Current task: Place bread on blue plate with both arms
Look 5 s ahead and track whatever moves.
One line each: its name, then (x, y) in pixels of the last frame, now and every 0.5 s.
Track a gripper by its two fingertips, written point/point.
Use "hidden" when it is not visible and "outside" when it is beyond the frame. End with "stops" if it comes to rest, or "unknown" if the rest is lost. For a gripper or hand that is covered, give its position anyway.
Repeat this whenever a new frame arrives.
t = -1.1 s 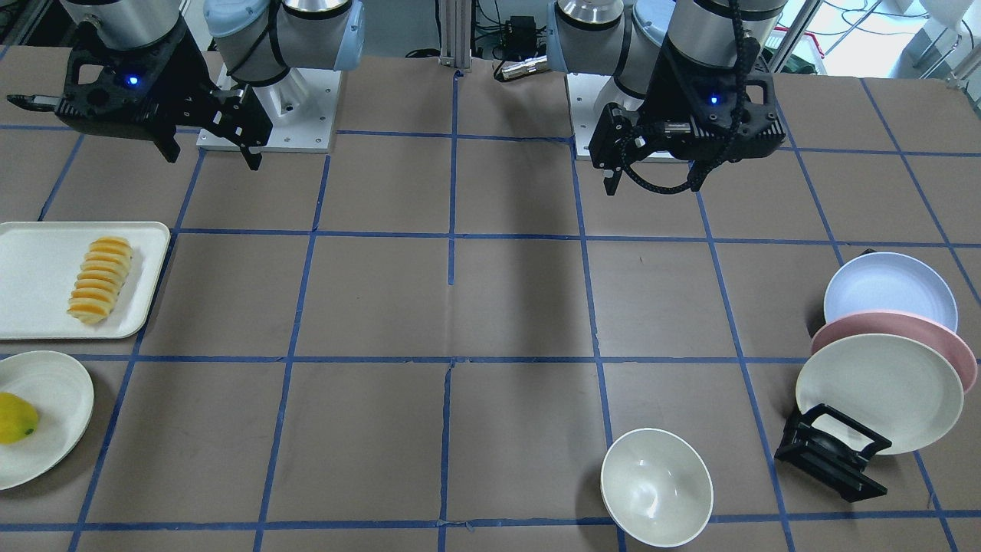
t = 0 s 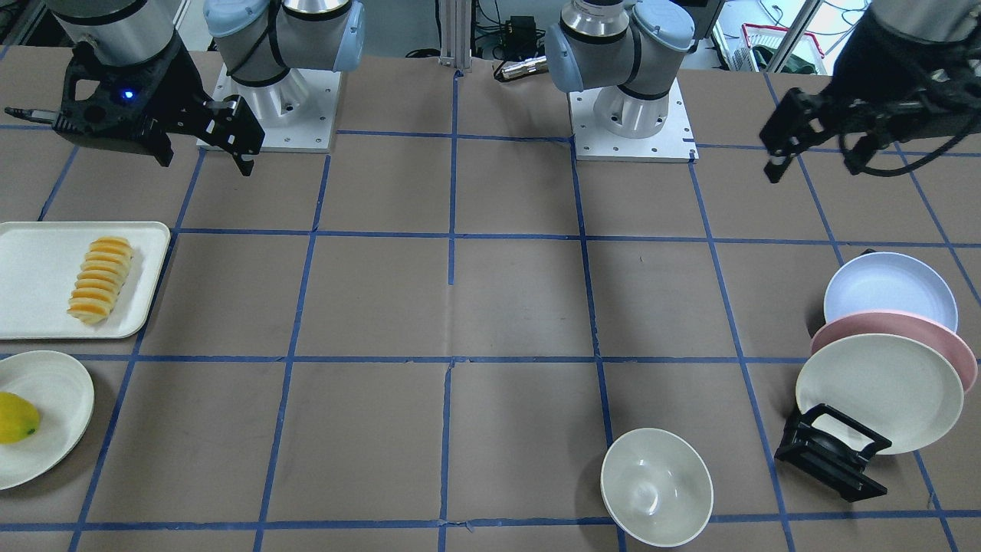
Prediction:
sliced yellow bread loaf: (100, 279) (100, 279) (100, 279) (100, 279) (100, 279) (98, 276) (96, 273) (94, 269) (96, 261) (98, 252) (101, 243)
blue plate: (891, 299) (891, 299) (891, 299) (891, 299) (891, 299) (894, 298) (898, 296) (902, 295) (851, 284) (783, 270) (715, 256)
robot's left gripper: (844, 171)/(771, 179) (962, 169)/(920, 195) (956, 211)/(921, 241) (941, 235)/(908, 264) (944, 249)/(912, 279) (932, 259)/(912, 277) (928, 266)/(920, 274) (943, 272)/(943, 272) (955, 250)/(955, 250) (930, 193)/(930, 193) (778, 231)/(778, 231)
robot's right gripper: (245, 173)/(172, 164) (174, 194)/(105, 182) (125, 219)/(61, 209) (117, 244)/(58, 238) (116, 270)/(60, 265) (122, 282)/(68, 278) (118, 288)/(79, 285) (106, 280)/(97, 280) (87, 266)/(77, 265) (81, 261)/(73, 261) (112, 253)/(104, 253)

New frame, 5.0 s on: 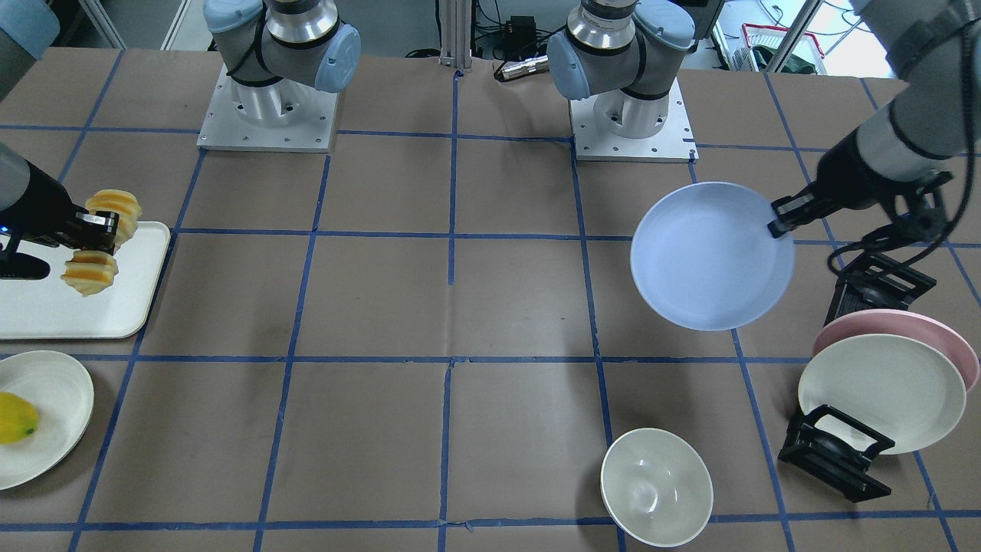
sliced yellow bread loaf: (101, 242) (195, 262) (284, 283) (359, 304) (414, 324) (446, 331) (452, 325) stops
blue plate: (713, 256) (569, 298) (464, 328) (446, 331) stops
robot's left gripper: (773, 233)/(773, 233) (604, 304)/(604, 304) (513, 314)/(513, 314) (529, 326)/(499, 327) (618, 285)/(553, 285) (692, 216)/(619, 209) (694, 209)/(620, 202) (690, 209)/(616, 201) stops
robot's right gripper: (113, 253)/(105, 253) (187, 267)/(179, 266) (297, 292)/(289, 292) (362, 309)/(354, 309) (419, 326)/(412, 327) (451, 337)/(444, 337) (458, 326)/(450, 327) (465, 318)/(437, 319) (458, 313)/(404, 313) (356, 282)/(291, 271) (263, 246)/(197, 227)

